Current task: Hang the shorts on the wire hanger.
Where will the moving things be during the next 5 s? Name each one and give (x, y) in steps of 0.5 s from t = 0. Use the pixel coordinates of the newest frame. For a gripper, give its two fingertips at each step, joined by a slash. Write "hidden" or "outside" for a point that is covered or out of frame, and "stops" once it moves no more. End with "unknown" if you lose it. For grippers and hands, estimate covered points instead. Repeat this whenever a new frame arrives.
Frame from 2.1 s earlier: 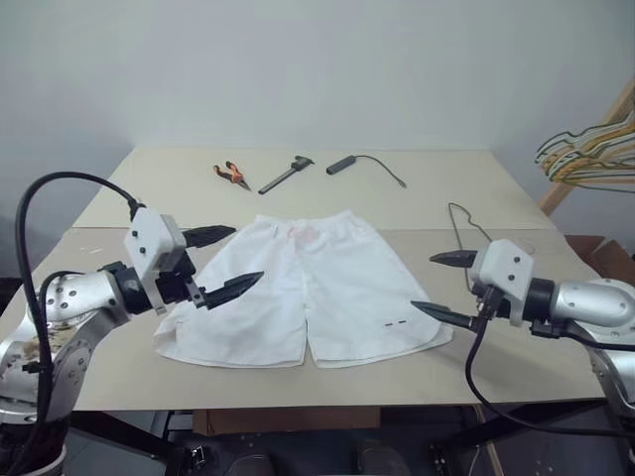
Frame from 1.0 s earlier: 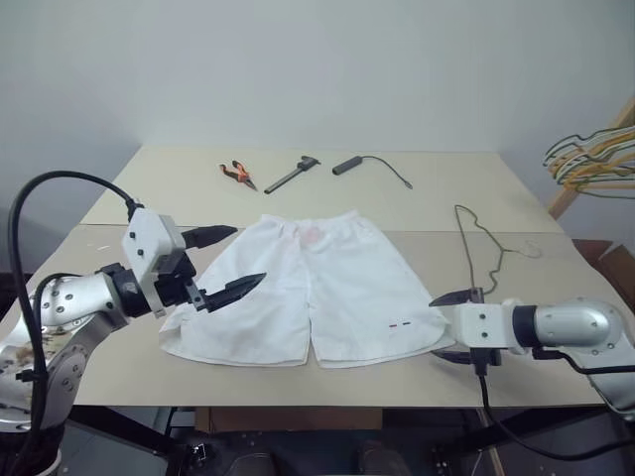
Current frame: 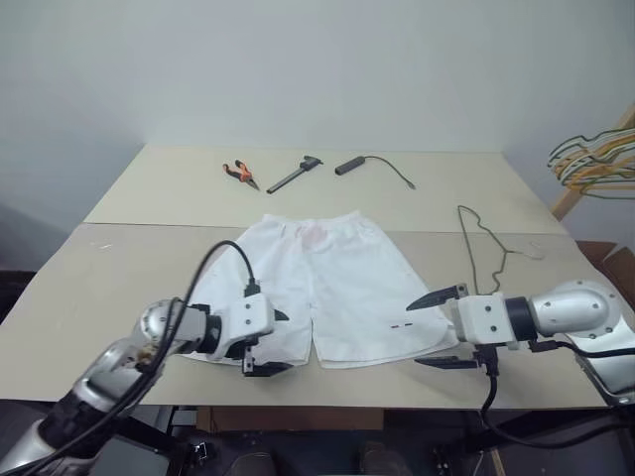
white shorts: (311, 296) (309, 295) (307, 290) (270, 288) (262, 288) (262, 287) (258, 286) (270, 284) (299, 281) (295, 300) (290, 302)
green wire hanger: (489, 251) (485, 250) (475, 246) (484, 249) (484, 249) (483, 249) (477, 246) (479, 247) (477, 246) (451, 238) (459, 240)
left gripper: (290, 318)/(294, 366) (308, 333)/(314, 358) (257, 325)/(260, 328) (216, 281)/(218, 284) (183, 248)/(207, 290) (234, 259)/(248, 303) (236, 263)/(252, 307) (242, 265)/(258, 309) (262, 263)/(275, 307) (260, 273)/(268, 316) (252, 278)/(261, 321)
right gripper: (406, 308)/(414, 360) (407, 301)/(414, 354) (408, 297)/(414, 349) (405, 292)/(411, 344) (379, 284)/(382, 330) (339, 273)/(345, 310) (324, 251)/(330, 278) (344, 251)/(347, 265) (387, 255)/(387, 259) (390, 297)/(390, 300) (370, 295)/(371, 303)

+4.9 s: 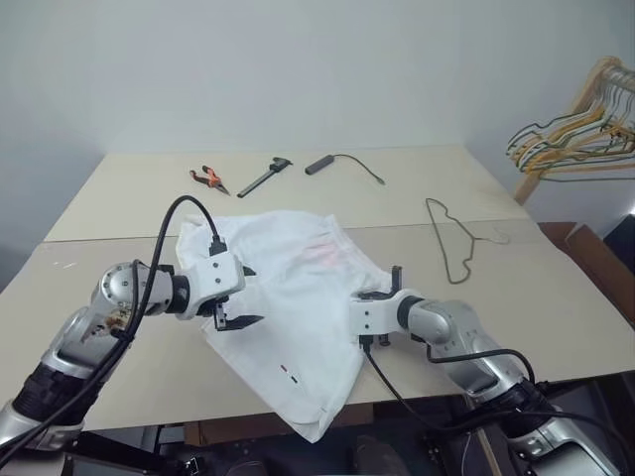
white shorts: (288, 302) (294, 302) (293, 302) (294, 302) (290, 297) (279, 283) (266, 275) (262, 275) (267, 274) stops
green wire hanger: (457, 239) (463, 242) (463, 241) (465, 242) (468, 243) (471, 243) (465, 241) (461, 238) (467, 241) (473, 243) (477, 248)
left gripper: (257, 274)/(264, 317) (239, 289)/(251, 329) (220, 295)/(239, 321) (229, 300)/(246, 322) (224, 291)/(232, 302) (217, 260)/(219, 263) (205, 242)/(210, 251) (153, 256)/(178, 276) (187, 288)/(201, 329) (193, 320)/(199, 370) (202, 334)/(204, 362)
right gripper: (356, 295)/(356, 298) (401, 294)/(404, 314) (402, 280)/(407, 315) (392, 281)/(398, 322) (389, 279)/(395, 321) (388, 277)/(392, 319) (377, 277)/(378, 314) (366, 271)/(372, 298) (360, 285)/(364, 301) (355, 294)/(358, 300) (354, 294)/(355, 297)

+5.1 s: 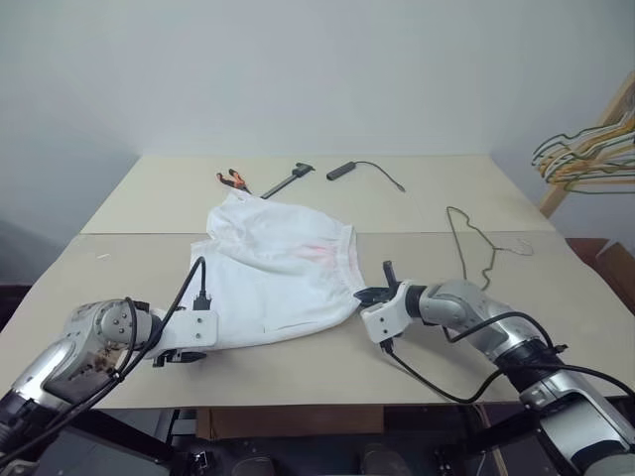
white shorts: (271, 273) (266, 274) (265, 290) (268, 305) (269, 318) (268, 325) (262, 328) (257, 330) (252, 334) stops
green wire hanger: (478, 249) (474, 246) (475, 246) (477, 247) (476, 248) (483, 251) (474, 245) (465, 242) (456, 239) (450, 239) (449, 238)
left gripper: (205, 336)/(207, 355) (183, 343)/(183, 347) (190, 388)/(190, 392) (186, 404)/(181, 419) (181, 414)/(170, 444) (185, 370)/(174, 429) (250, 234)/(259, 295) (285, 222)/(296, 280) (284, 227)/(294, 284) (282, 230)/(292, 285) (283, 233)/(293, 289)
right gripper: (353, 294)/(355, 297) (353, 294)/(355, 297) (362, 299)/(364, 302) (372, 317)/(376, 329) (383, 329)/(387, 353) (409, 308)/(417, 350) (441, 262)/(459, 275) (459, 263)/(477, 274) (459, 269)/(476, 283) (455, 256)/(469, 270) (444, 256)/(455, 263)

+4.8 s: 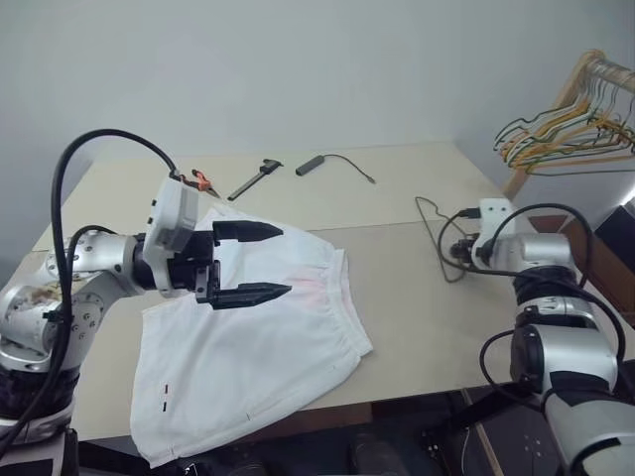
white shorts: (247, 336) (250, 335) (251, 335) (250, 335) (247, 336) (242, 339) (241, 340) (247, 336) (254, 332) (260, 327) (264, 323)
green wire hanger: (447, 238) (451, 238) (435, 228) (390, 198) (350, 193) (334, 195) (328, 191) (310, 196) (311, 211) (318, 228) (322, 236)
left gripper: (283, 232)/(293, 288) (284, 234)/(294, 290) (281, 220)/(293, 273) (271, 185)/(290, 228) (264, 174)/(284, 206) (275, 220)/(283, 245) (278, 235)/(280, 243) (263, 241)/(264, 245) (264, 250)/(265, 254) (271, 260)/(271, 264) (275, 268)/(276, 272)
right gripper: (450, 249)/(461, 258) (434, 265)/(446, 272) (435, 256)/(437, 259) (434, 231)/(433, 234) (425, 215)/(423, 218) (415, 208)/(413, 212) (411, 201)/(409, 205) (403, 200)/(395, 235) (394, 217)/(388, 251) (386, 238)/(382, 261) (378, 261)/(377, 266)

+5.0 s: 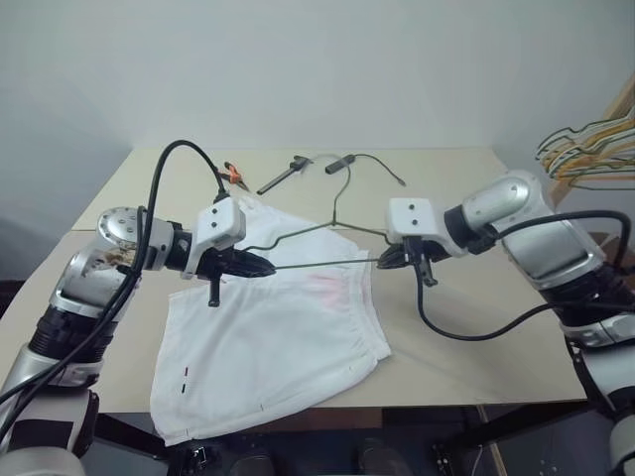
white shorts: (264, 323) (264, 324) (264, 325) (262, 325) (261, 325) (263, 324) (265, 319) (268, 316) (271, 311) (274, 308) (276, 304)
green wire hanger: (322, 236) (371, 259) (420, 281) (441, 291) (438, 294) (420, 291) (404, 280) (399, 267) (388, 265) (384, 255) (378, 246)
left gripper: (275, 268)/(276, 272) (264, 258)/(269, 282) (254, 248)/(262, 292) (250, 248)/(259, 299) (251, 250)/(260, 302) (251, 252)/(261, 304) (249, 251)/(258, 303) (245, 253)/(255, 305) (244, 257)/(254, 310) stops
right gripper: (378, 261)/(377, 266) (409, 297)/(408, 301) (439, 334)/(438, 337) (455, 348)/(454, 351) (454, 351)/(453, 354) (439, 349)/(438, 352) (418, 332)/(417, 335) (411, 318)/(411, 321) (405, 316)/(405, 319) (400, 305)/(400, 308) (392, 294)/(391, 297)

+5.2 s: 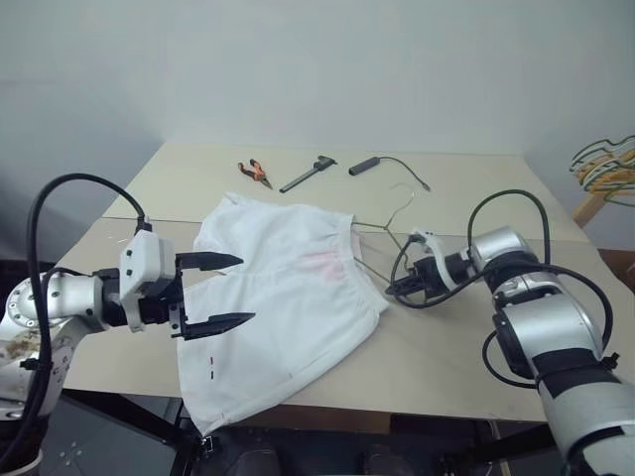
white shorts: (276, 302) (278, 297) (266, 298) (255, 307) (248, 313) (241, 319) (233, 321) (233, 322) (269, 310) (289, 303) (292, 302)
green wire hanger: (374, 243) (364, 223) (325, 215) (311, 217) (303, 215) (296, 213) (295, 198) (297, 196) (283, 211) (279, 216) (280, 215)
left gripper: (243, 261)/(256, 314) (237, 244)/(249, 298) (205, 182)/(215, 244) (214, 194)/(221, 240) (226, 217)/(230, 242) (238, 240)/(239, 243) (238, 234)/(239, 237) (240, 236)/(241, 239) (231, 245)/(231, 248) (231, 250)/(231, 252) (232, 251)/(232, 254)
right gripper: (386, 290)/(385, 293) (376, 267)/(375, 270) (364, 258)/(364, 261) (371, 254)/(365, 267) (384, 245)/(370, 270) (397, 236)/(376, 274) (379, 269)/(355, 287) (309, 284)/(308, 287) (354, 252)/(353, 255) (376, 241)/(375, 244) (379, 239)/(378, 242)

